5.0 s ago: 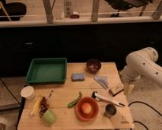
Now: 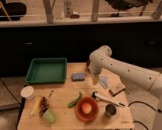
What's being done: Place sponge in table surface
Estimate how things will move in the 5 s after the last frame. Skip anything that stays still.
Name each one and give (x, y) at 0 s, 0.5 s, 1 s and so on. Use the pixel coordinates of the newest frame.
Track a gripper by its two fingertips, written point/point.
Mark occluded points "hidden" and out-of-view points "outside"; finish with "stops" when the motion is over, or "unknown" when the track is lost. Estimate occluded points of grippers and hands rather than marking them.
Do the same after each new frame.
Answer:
robot's right gripper: (94, 84)/(90, 69) (92, 83)/(88, 69) (91, 83)/(86, 69) (90, 83)/(85, 69) (89, 82)/(83, 69) (88, 82)/(83, 70) (88, 82)/(82, 70) (87, 83)/(81, 70) (86, 83)/(81, 71) (86, 83)/(80, 71) (86, 83)/(80, 72)

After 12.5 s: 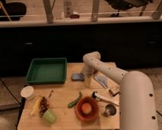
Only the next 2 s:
robot's right gripper: (87, 86)/(81, 75) (87, 87)/(81, 75) (87, 86)/(82, 75) (84, 84)/(80, 72) (82, 82)/(78, 70)

